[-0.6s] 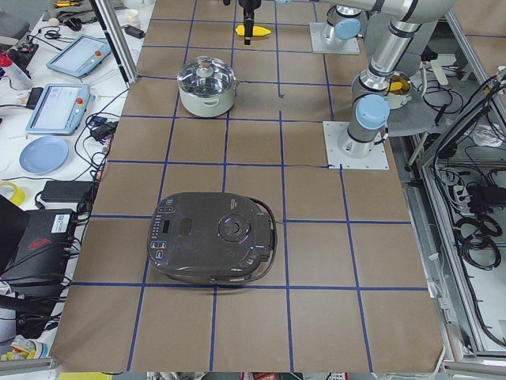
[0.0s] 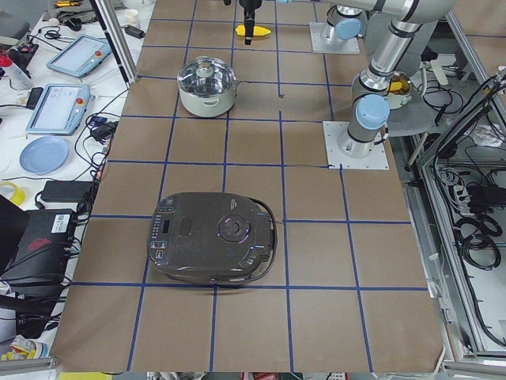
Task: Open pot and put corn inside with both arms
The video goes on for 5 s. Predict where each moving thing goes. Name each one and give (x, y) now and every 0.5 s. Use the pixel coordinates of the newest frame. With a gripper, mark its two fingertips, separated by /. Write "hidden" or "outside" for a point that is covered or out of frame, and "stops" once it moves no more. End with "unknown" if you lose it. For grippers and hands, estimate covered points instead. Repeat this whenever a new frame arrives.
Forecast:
glass pot lid: (206, 75) (206, 75) (206, 75) (206, 75) (206, 75) (206, 75) (203, 75) (198, 75) (194, 75) (194, 104) (198, 127)
yellow corn cob: (253, 31) (253, 31) (253, 31) (253, 31) (253, 31) hidden hidden hidden (253, 31) (240, 23) (228, 29)
left gripper: (247, 44)/(248, 40) (248, 44)/(248, 40) (248, 44)/(248, 40) (239, 51)/(240, 46) (226, 61)/(226, 56) (208, 74)/(208, 67) (199, 76)/(199, 69) (194, 73)/(195, 67) (190, 71)/(191, 67) (188, 100)/(189, 95) (191, 123)/(193, 118)
right gripper: outside outside outside outside outside (244, 35)/(244, 29) (245, 34)/(245, 30) (245, 34)/(245, 30) (245, 33)/(245, 30) (233, 25)/(233, 22) (221, 31)/(221, 27)

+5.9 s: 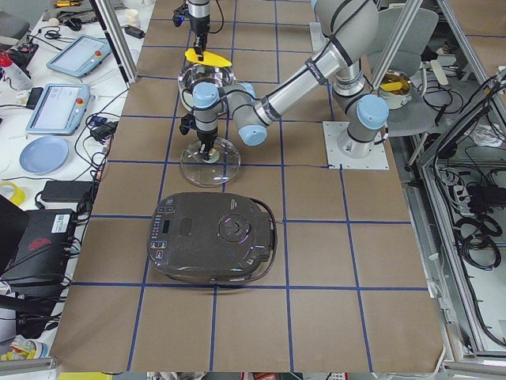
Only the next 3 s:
yellow corn cob: (208, 58) (207, 69) (206, 76) (206, 81) (206, 85) stops
left gripper: (206, 158)/(207, 153) (201, 158)/(204, 150) (204, 142)/(207, 133) (213, 110)/(215, 102) (222, 78)/(223, 71) (229, 60)/(230, 54) (233, 53)/(234, 47)
right gripper: (200, 60)/(201, 55) (198, 70)/(199, 66) outside outside outside outside outside

